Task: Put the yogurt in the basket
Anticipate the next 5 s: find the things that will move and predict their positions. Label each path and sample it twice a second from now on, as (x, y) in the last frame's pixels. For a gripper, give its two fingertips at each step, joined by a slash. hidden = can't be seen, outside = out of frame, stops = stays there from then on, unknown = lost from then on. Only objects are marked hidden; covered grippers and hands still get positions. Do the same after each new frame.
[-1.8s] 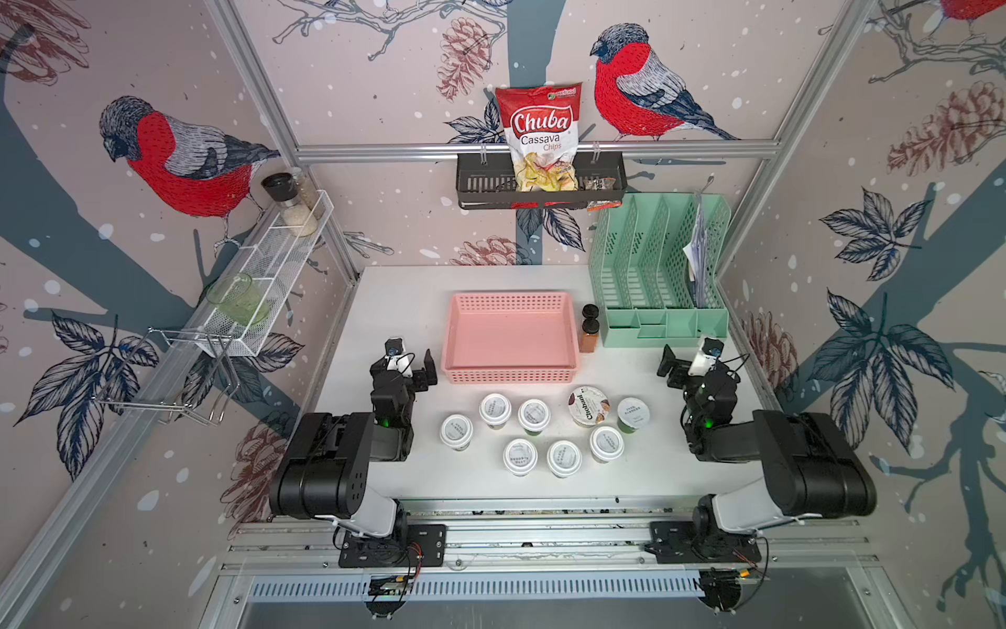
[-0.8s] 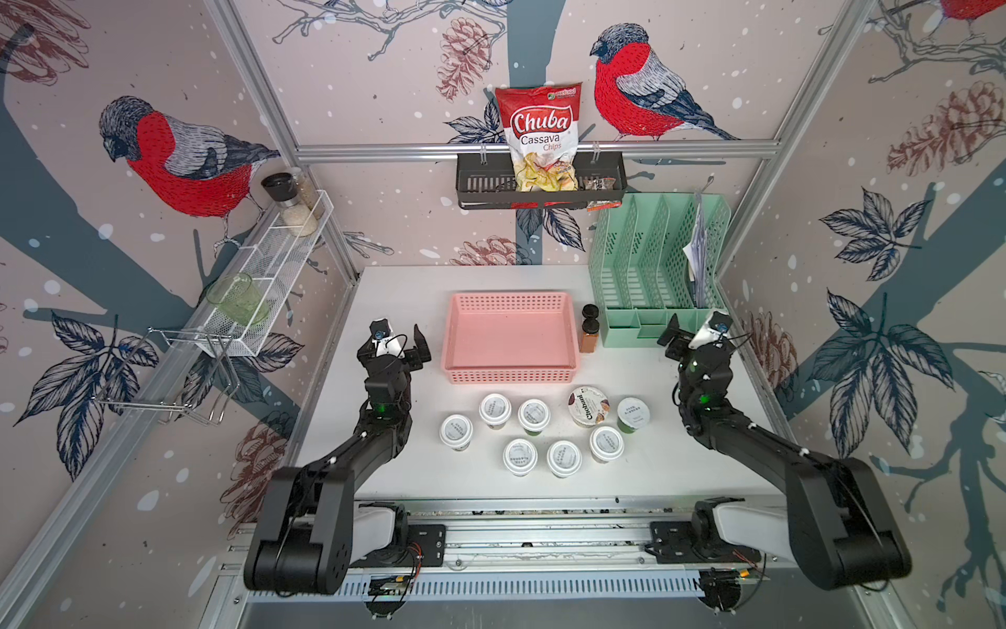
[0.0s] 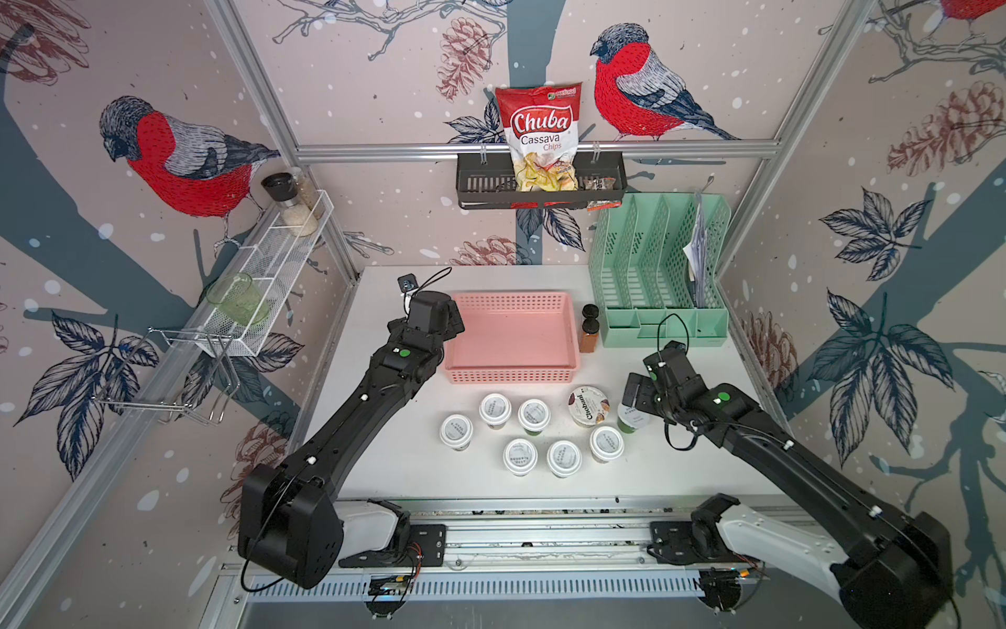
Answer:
green yogurt cup with white lid: (632, 415) hidden hidden hidden hidden hidden (561, 318) (553, 316) stops
robot's right gripper: (627, 388)/(668, 401) (617, 413)/(657, 425) (615, 410)/(650, 420) (619, 412)/(649, 421) (616, 395)/(646, 403) (590, 337)/(620, 341) (546, 310)/(573, 310) (538, 307)/(563, 306) (536, 312)/(561, 310) (537, 310)/(564, 307) (542, 294)/(573, 291)

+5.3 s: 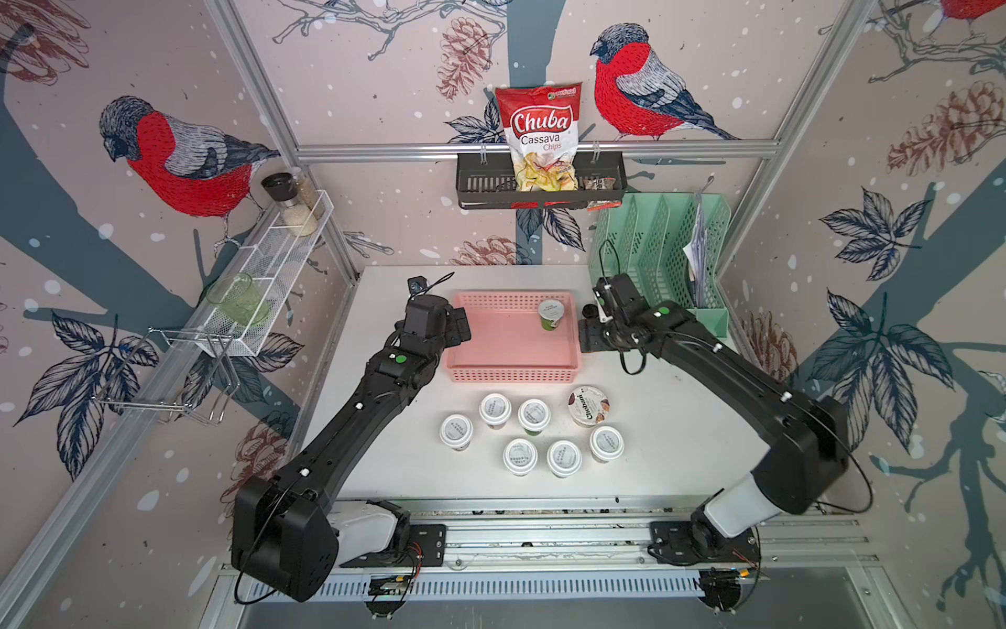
wide Chobani yogurt cup: (588, 406) (588, 406) (588, 406) (588, 406) (588, 403) (590, 397) (585, 377) (552, 341) (516, 316) stops
robot's left gripper: (419, 322)/(459, 313) (436, 323)/(474, 319) (440, 323)/(477, 319) (443, 324)/(479, 321) (445, 325)/(482, 322) (448, 326)/(484, 324) (446, 325)/(483, 322) (431, 322)/(470, 317) stops
robot's right gripper: (580, 338)/(613, 336) (610, 393)/(625, 400) (607, 403)/(616, 408) (604, 404)/(611, 408) (604, 404)/(608, 407) (607, 400)/(609, 401) (611, 380)/(612, 381) (567, 335)/(569, 336) (530, 310)/(532, 311) stops

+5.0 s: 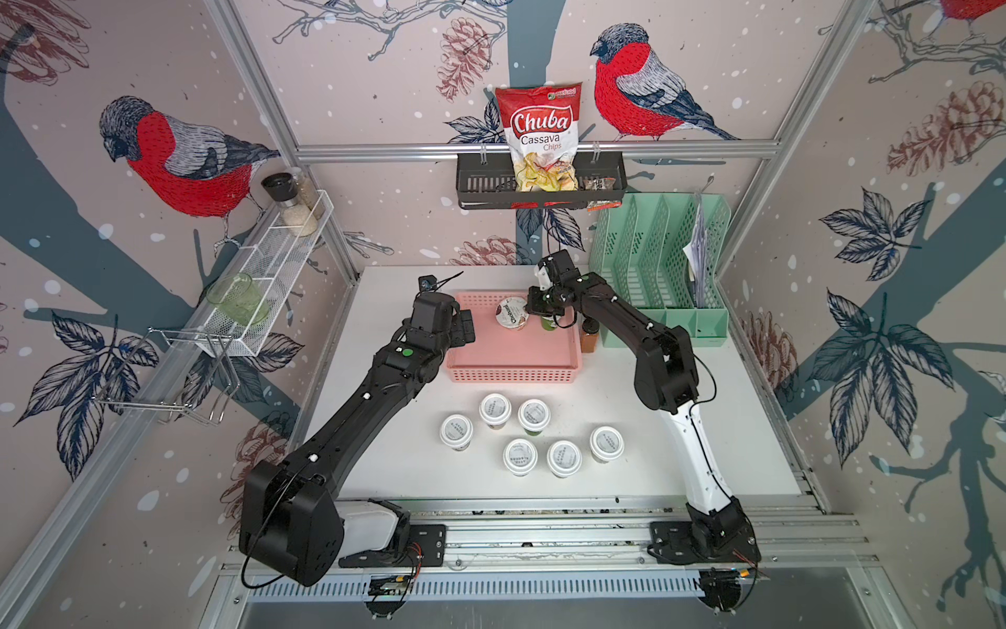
robot's right gripper: (525, 309)/(527, 309) (527, 310)/(531, 311) (528, 304)/(539, 305) (528, 323)/(541, 320) (580, 391)/(610, 386) (593, 443)/(631, 438) stops

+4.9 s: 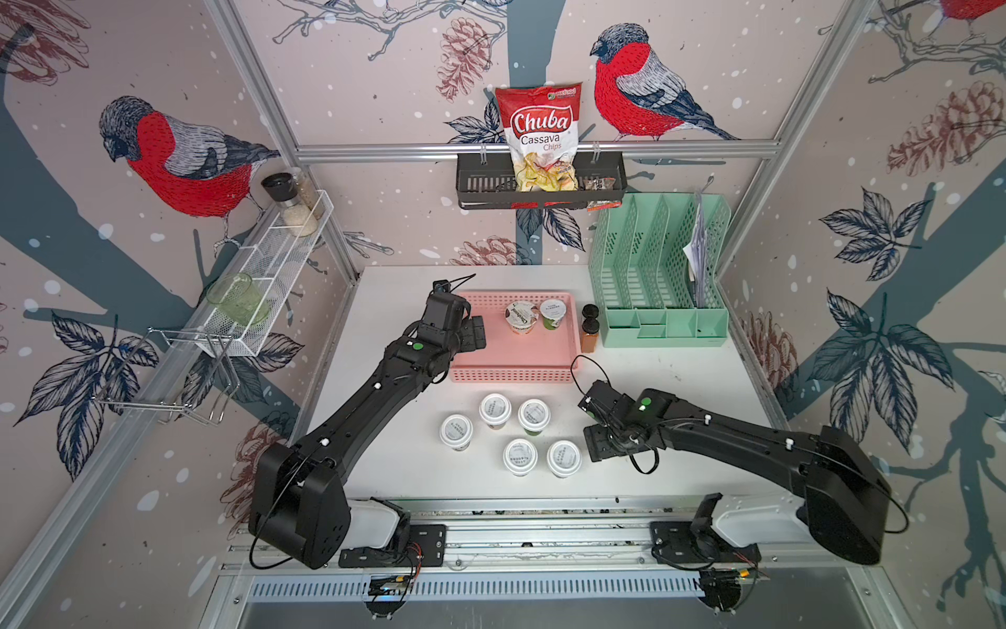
robot's right gripper: (592, 448)/(625, 441) (591, 445)/(622, 439) (588, 432)/(619, 426) (577, 386)/(608, 380) (549, 344)/(577, 337) (541, 337)/(566, 330) (542, 340)/(566, 332) (540, 337)/(564, 330) (539, 336)/(563, 329) (539, 336)/(566, 327) (539, 324)/(569, 315)

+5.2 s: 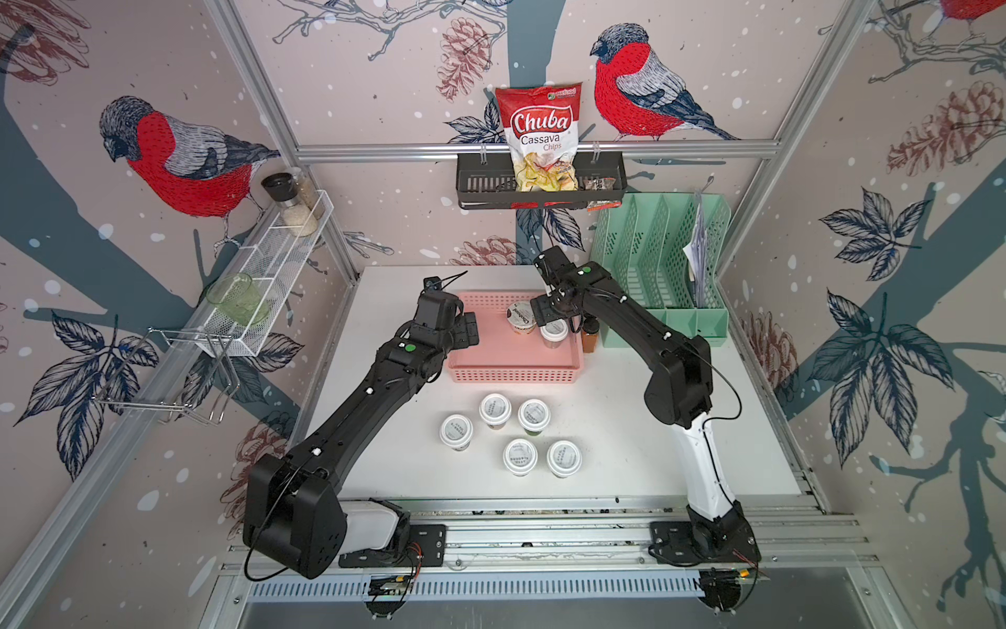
white yogurt cup: (563, 459) (563, 459) (563, 459) hidden hidden hidden hidden hidden hidden (541, 331) (527, 334)
robot's left gripper: (431, 326)/(470, 320) (428, 346)/(467, 339) (437, 369)/(476, 363) (441, 372)/(480, 369) (440, 381)/(479, 378) (440, 382)/(479, 378) (440, 381)/(479, 378) (438, 368)/(477, 364) (430, 350)/(468, 344) stops
robot's right gripper: (539, 317)/(568, 308) (542, 365)/(572, 350) (551, 461)/(580, 435) (549, 474)/(577, 447) (549, 474)/(576, 448) (549, 470)/(575, 446) (549, 465)/(575, 442) (553, 445)/(579, 424) (544, 385)/(572, 367) (529, 329)/(556, 316) (513, 337)/(538, 324)

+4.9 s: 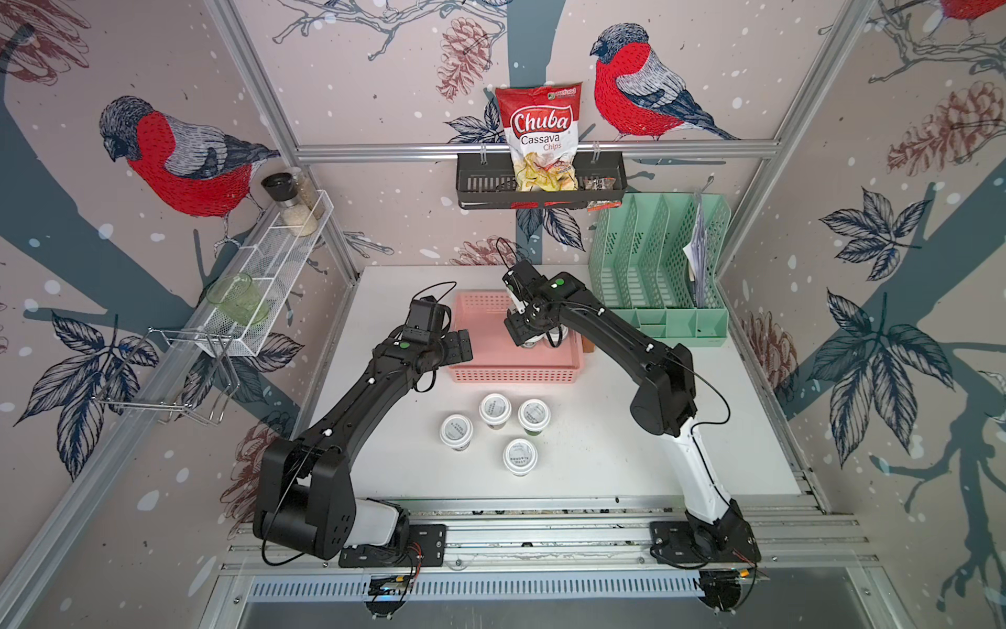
robot's right gripper: (514, 336)/(540, 323) (507, 339)/(532, 326) (506, 342)/(530, 330) (505, 345)/(530, 331) (505, 344)/(531, 330) (501, 338)/(531, 322) (509, 342)/(539, 325) (510, 341)/(540, 324) (511, 339)/(541, 321) (511, 337)/(542, 319) (512, 356)/(541, 339)

